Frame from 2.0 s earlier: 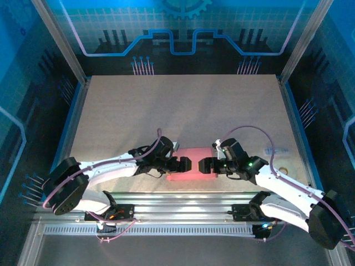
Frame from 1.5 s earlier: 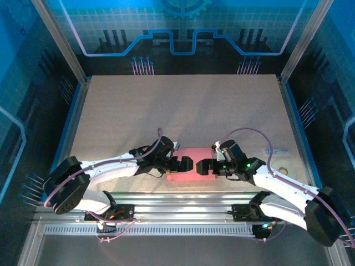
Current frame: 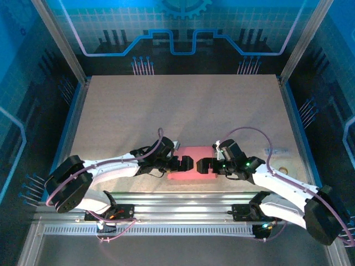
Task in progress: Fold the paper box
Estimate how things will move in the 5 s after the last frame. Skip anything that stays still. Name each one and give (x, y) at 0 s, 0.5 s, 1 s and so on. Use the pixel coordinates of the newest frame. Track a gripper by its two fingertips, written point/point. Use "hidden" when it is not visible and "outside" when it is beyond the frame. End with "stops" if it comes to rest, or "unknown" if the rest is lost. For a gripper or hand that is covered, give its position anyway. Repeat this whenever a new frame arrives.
robot's left gripper: (176, 167)/(192, 165) (170, 160)/(186, 158) (163, 164)/(178, 161) (161, 164)/(177, 160) (161, 166)/(178, 165) (160, 170)/(177, 168) (164, 170)/(181, 169) (167, 170)/(183, 169) (169, 169)/(185, 167) (170, 165)/(186, 163) (170, 164)/(186, 162)
robot's right gripper: (198, 166)/(214, 167) (205, 160)/(223, 161) (207, 163)/(224, 160) (207, 165)/(224, 162) (207, 166)/(225, 166) (204, 168)/(221, 168) (200, 168)/(217, 168) (198, 167)/(215, 167) stops

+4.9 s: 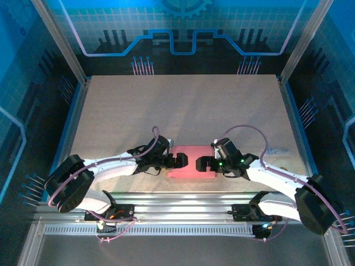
robot's left gripper: (170, 164)/(186, 162) (171, 164)/(187, 162) (171, 161)/(186, 158) (170, 162)/(185, 158) (170, 161)/(183, 154) (170, 161)/(184, 153) (171, 156)/(184, 147) (172, 153)/(185, 144) (170, 153)/(183, 144) (166, 149)/(181, 143) (161, 149)/(173, 151)
robot's right gripper: (198, 165)/(215, 165) (198, 164)/(215, 164) (200, 160)/(217, 161) (201, 156)/(218, 159) (202, 155)/(219, 159) (202, 155)/(219, 160) (201, 152)/(218, 157) (202, 148)/(219, 154) (204, 146)/(220, 152) (208, 145)/(225, 148) (215, 151)/(227, 149)

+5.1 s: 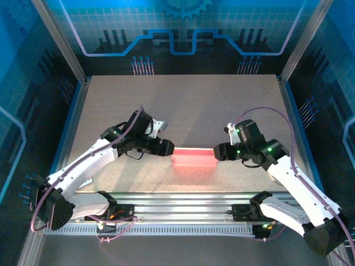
robot's left gripper: (162, 149)/(173, 150) (166, 149)/(174, 151) (168, 149)/(173, 150) (169, 149)/(173, 151) (170, 150)/(172, 151) (171, 150)/(173, 150) (173, 152)/(174, 152) (173, 152)/(175, 152) (174, 152)/(175, 152) stops
robot's right gripper: (216, 152)/(227, 149) (218, 152)/(225, 150) (219, 151)/(224, 150) (220, 151)/(223, 150) (220, 150)/(222, 150) (220, 150)/(221, 150) (220, 150)/(221, 150) (221, 150)/(223, 150) (223, 150)/(224, 150) (222, 152)/(223, 152) (223, 153)/(228, 153)

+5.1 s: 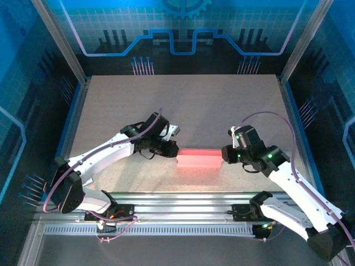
robot's left gripper: (176, 153)/(177, 154) (176, 154)/(178, 155) (175, 155)/(178, 156) (170, 155)/(177, 157) (172, 151)/(180, 152) (176, 146)/(184, 147) (181, 150)/(188, 151) (180, 153)/(187, 154) (181, 155)/(188, 157) stops
robot's right gripper: (224, 152)/(228, 151) (218, 146)/(220, 146) (217, 150)/(219, 150) (217, 150)/(219, 150) (216, 151)/(218, 151) (216, 151)/(218, 151) (217, 151)/(219, 151) (215, 148)/(218, 148) (214, 148)/(216, 148) (219, 146)/(219, 146) (219, 151)/(220, 151)

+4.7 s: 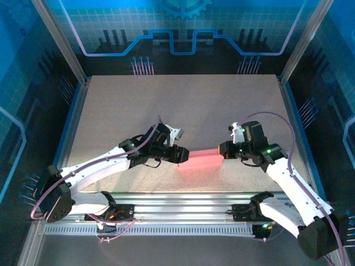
robot's left gripper: (181, 154)/(189, 156) (181, 155)/(188, 157) (181, 155)/(188, 157) (183, 156)/(189, 159) (183, 156)/(189, 159) (182, 157)/(189, 159) (183, 156)/(190, 158) (183, 158)/(190, 160) (183, 158)/(189, 159) (188, 148)/(195, 150) (185, 144)/(196, 152)
robot's right gripper: (219, 149)/(219, 149) (219, 151)/(219, 151) (219, 151)/(219, 151) (221, 146)/(222, 146) (222, 150)/(222, 150) (222, 149)/(222, 149) (221, 149)/(222, 149) (221, 149)/(222, 150) (222, 149)/(222, 149) (217, 142)/(221, 142) (218, 148)/(231, 147)

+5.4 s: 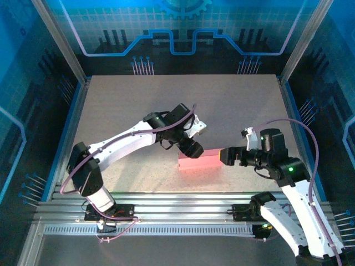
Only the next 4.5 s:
pink paper box: (201, 159) (201, 159) (201, 160) (203, 158) (199, 150) (195, 140) (195, 135) (195, 137) (193, 139) (192, 141)
robot's left gripper: (191, 145)/(200, 153) (197, 151)/(204, 160) (199, 154)/(204, 161) (201, 153)/(204, 157) (194, 141)/(199, 142) (187, 135)/(190, 134) (185, 132)/(189, 130) (184, 135)/(188, 132) (182, 139)/(186, 135) (179, 144)/(185, 140)

